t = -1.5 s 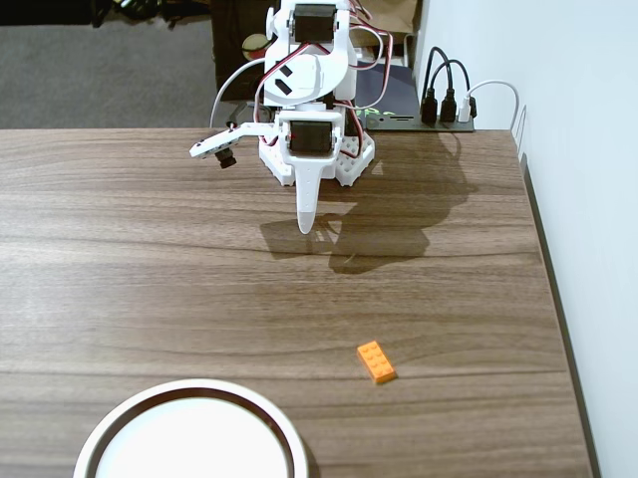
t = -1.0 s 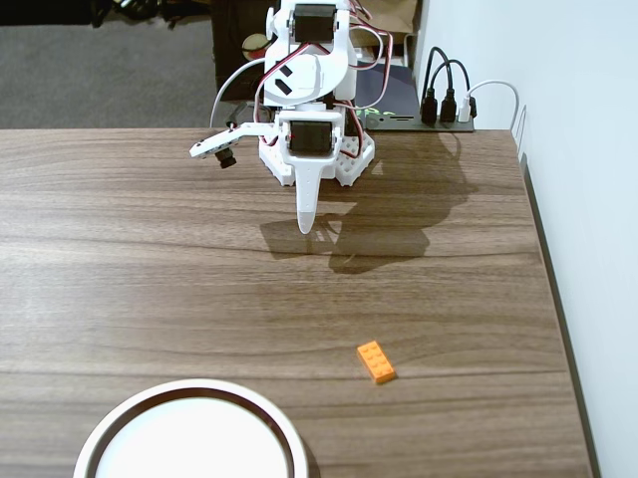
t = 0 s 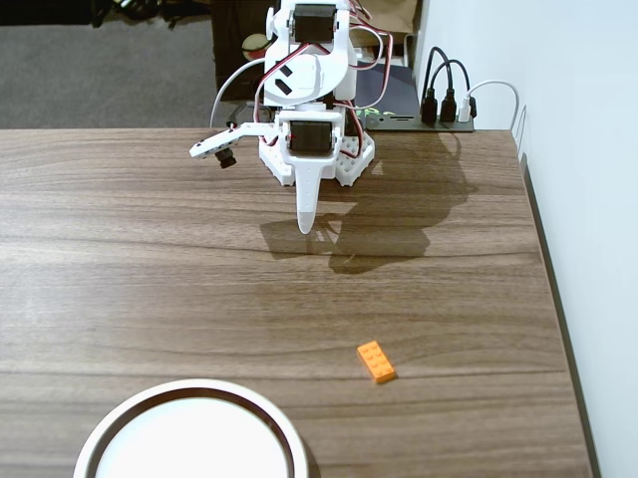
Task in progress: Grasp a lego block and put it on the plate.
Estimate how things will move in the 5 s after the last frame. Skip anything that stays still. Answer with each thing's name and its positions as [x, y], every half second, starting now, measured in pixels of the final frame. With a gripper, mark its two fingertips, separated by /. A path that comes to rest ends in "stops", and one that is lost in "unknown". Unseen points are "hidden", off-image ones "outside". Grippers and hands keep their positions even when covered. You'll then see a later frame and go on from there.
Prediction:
gripper: [305, 233]/[305, 233] [304, 233]/[304, 233] [300, 246]/[300, 246] [300, 258]/[300, 258] [307, 274]/[307, 274] [306, 298]/[306, 298] [328, 305]/[329, 305] [330, 327]/[371, 317] [351, 362]/[390, 350] [357, 377]/[391, 367] [367, 382]/[381, 378]

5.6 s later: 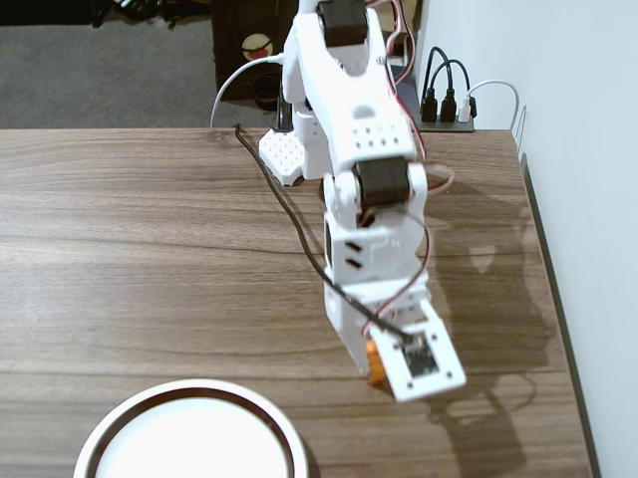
orange lego block: [380, 361] [338, 328] [229, 353] [194, 398] [205, 421] [207, 432] [209, 440] stops
gripper: [370, 377]/[382, 374] [326, 343]/[340, 342] [221, 362]/[236, 364] [181, 411]/[196, 414] [192, 435]/[205, 439] [192, 443]/[205, 447] [193, 444]/[213, 450] [213, 381]/[233, 388] [284, 293]/[285, 293] [308, 258]/[309, 258] [323, 242]/[323, 242]

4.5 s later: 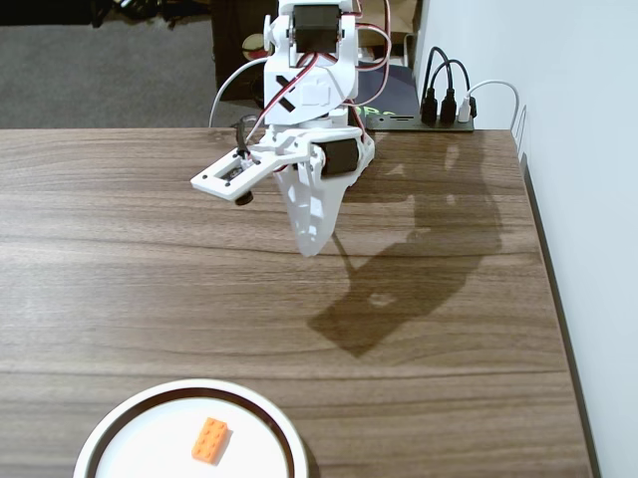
gripper: [308, 258]/[309, 258] [323, 242]/[323, 242] [326, 236]/[326, 236] stops

